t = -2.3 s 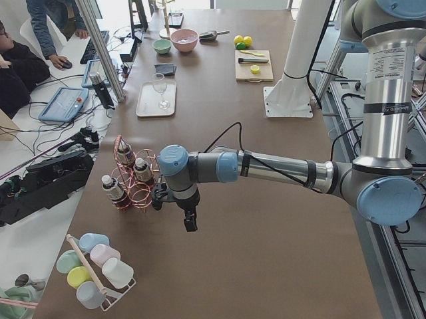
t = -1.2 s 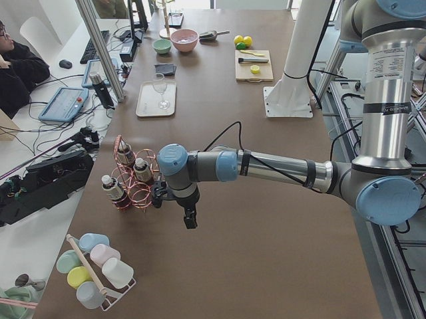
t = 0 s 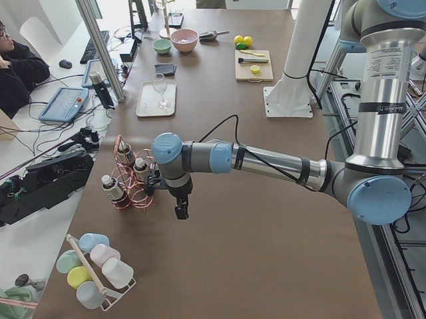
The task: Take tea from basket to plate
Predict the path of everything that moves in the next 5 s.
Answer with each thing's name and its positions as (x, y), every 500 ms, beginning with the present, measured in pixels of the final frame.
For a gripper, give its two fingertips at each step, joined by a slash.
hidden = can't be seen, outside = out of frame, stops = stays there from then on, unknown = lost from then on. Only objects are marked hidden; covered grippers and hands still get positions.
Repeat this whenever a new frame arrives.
robot's left gripper: (185, 217)/(188, 194) (164, 206)/(177, 186) (144, 183)/(163, 168) (134, 165)/(157, 157) (116, 157)/(141, 151) (101, 151)/(127, 146) (104, 152)/(129, 147) (109, 150)/(133, 145) (108, 151)/(132, 146) (109, 150)/(129, 147) (114, 150)/(125, 148)
robot's right gripper: outside outside outside outside outside (208, 2)/outside (206, 8)/(203, 2) (206, 11)/(202, 5) stops

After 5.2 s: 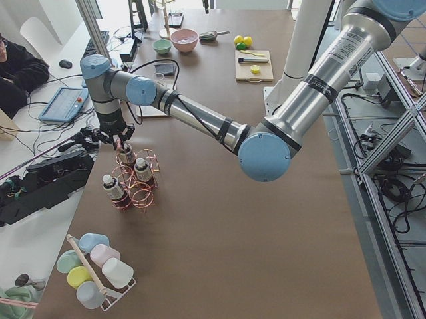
copper wire basket: (135, 176) (142, 170) (149, 163) (157, 154) (168, 140) (179, 126) (191, 115) (202, 107) (210, 103) (217, 95) (220, 94)
white-capped tea bottle: (128, 156) (132, 151) (135, 146) (142, 137) (154, 124) (165, 110) (178, 99) (190, 93) (196, 91) (202, 83) (207, 83)
white-capped tea bottle: (116, 191) (125, 186) (135, 180) (144, 171) (156, 155) (168, 140) (180, 128) (192, 121) (201, 116) (208, 108) (210, 106)
white-capped tea bottle: (145, 173) (151, 165) (157, 157) (164, 148) (175, 135) (186, 121) (197, 111) (209, 105) (216, 100) (222, 93) (226, 92)
robot's left gripper: (116, 149)/(123, 148) (112, 148)/(118, 147) (119, 134)/(125, 133) (129, 118)/(135, 117) (149, 104)/(155, 103) (168, 91)/(174, 90) (182, 83)/(187, 82) (194, 77)/(199, 76) (200, 72)/(205, 71) (209, 66)/(214, 65) (213, 61)/(218, 60)

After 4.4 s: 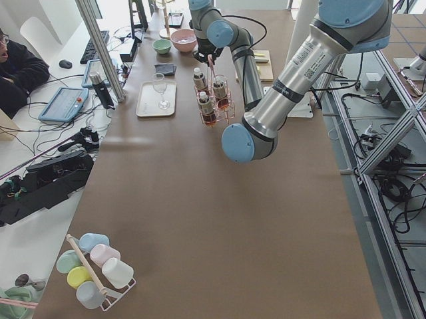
copper wire basket: (216, 96) (220, 94) (220, 91) (220, 87) (220, 83) (220, 85) stops
white-capped tea bottle: (201, 83) (207, 84) (207, 80) (208, 76) (208, 72) (210, 73) (212, 75) stops
white-capped tea bottle: (207, 109) (210, 106) (211, 103) (211, 100) stops
white-capped tea bottle: (221, 94) (225, 92) (226, 89) (226, 86) (226, 82) (226, 84) stops
robot's left gripper: (208, 67)/(212, 65) (213, 63)/(217, 61) (215, 60)/(220, 59) (215, 56)/(219, 55) (215, 57)/(219, 56) (214, 59)/(219, 58) stops
robot's right gripper: (206, 10)/(204, 4) (207, 10)/(204, 3) (207, 5)/outside outside (208, 1)/outside (210, 17)/(208, 9) (208, 25)/(209, 17) (202, 31)/(205, 24) (193, 42)/(200, 37) (189, 56)/(199, 51) (196, 65)/(207, 58)

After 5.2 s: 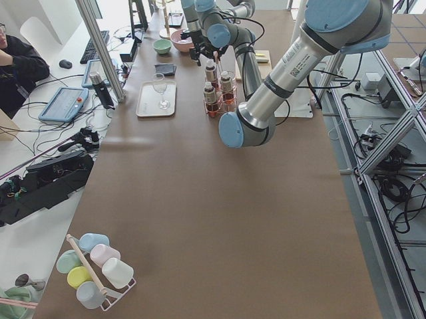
copper wire basket: (220, 88) (220, 88) (220, 88) (220, 88) (220, 88) (218, 86) (217, 82) (206, 89) (190, 104) (174, 118) (162, 135)
white-capped tea bottle: (212, 76) (212, 76) (212, 76) (202, 66) (191, 54) (181, 53) (171, 57) hidden hidden hidden hidden
white-capped tea bottle: (211, 100) (211, 100) (211, 100) (211, 100) (211, 100) (209, 97) (207, 94) (197, 103) (181, 118) (165, 134) (151, 151)
white-capped tea bottle: (227, 87) (227, 87) (227, 87) (226, 87) (226, 86) (224, 84) (223, 81) (213, 88) (197, 101) (181, 114) (169, 130)
robot's left gripper: (214, 62)/(219, 61) (215, 62)/(219, 61) (215, 61)/(219, 60) (215, 61)/(219, 60) (215, 61)/(219, 60) (213, 59)/(217, 58) (212, 52)/(216, 51) (205, 54)/(209, 53) (183, 68)/(188, 66) (162, 86)/(167, 84) (142, 105)/(148, 104)
robot's right gripper: (199, 66)/(209, 59) (205, 68)/(210, 64) (207, 67)/(211, 64) (205, 55)/(210, 53) (188, 36)/(193, 34) (168, 33)/(173, 31) (162, 40)/(167, 38) (161, 48)/(165, 46) (156, 52)/(161, 50) (157, 61)/(161, 59) (157, 64)/(161, 62)

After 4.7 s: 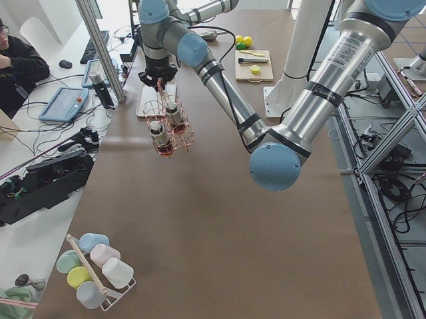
copper wire basket: (169, 123) (159, 141) (150, 159) (140, 176) (128, 180) (122, 183) stops
white-capped tea bottle: (160, 139) (147, 157) (134, 174) (120, 191) (107, 196) (100, 199) stops
white-capped tea bottle: (176, 118) (166, 136) (156, 154) (146, 171) (134, 177) (128, 180) (128, 181) stops
robot's left gripper: (157, 91)/(162, 89) (136, 112)/(142, 111) (124, 131)/(131, 131) (113, 146)/(119, 147) (97, 153)/(104, 154) (95, 157)/(102, 158) (96, 159)/(102, 160) (95, 161)/(102, 161) (91, 160)/(104, 162) (83, 151)/(109, 155) (87, 149)/(115, 151)
robot's right gripper: (157, 63)/(161, 61) (157, 64)/(161, 62) (153, 63)/(163, 59) (154, 61)/(165, 55) (181, 49)/(187, 43) (205, 24)/(206, 17) (214, 5)/outside outside outside outside outside

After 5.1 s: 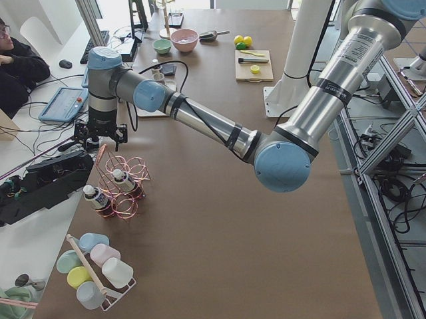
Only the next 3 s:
robot's left gripper: (88, 149)/(116, 151) (116, 170)/(138, 158) (146, 196)/(158, 175) (165, 219)/(172, 196) (174, 224)/(175, 201) (186, 232)/(185, 208) (187, 232)/(185, 208)
robot's right gripper: outside outside outside (220, 0)/outside (219, 3)/outside (211, 11)/(213, 5) (210, 12)/(213, 7)

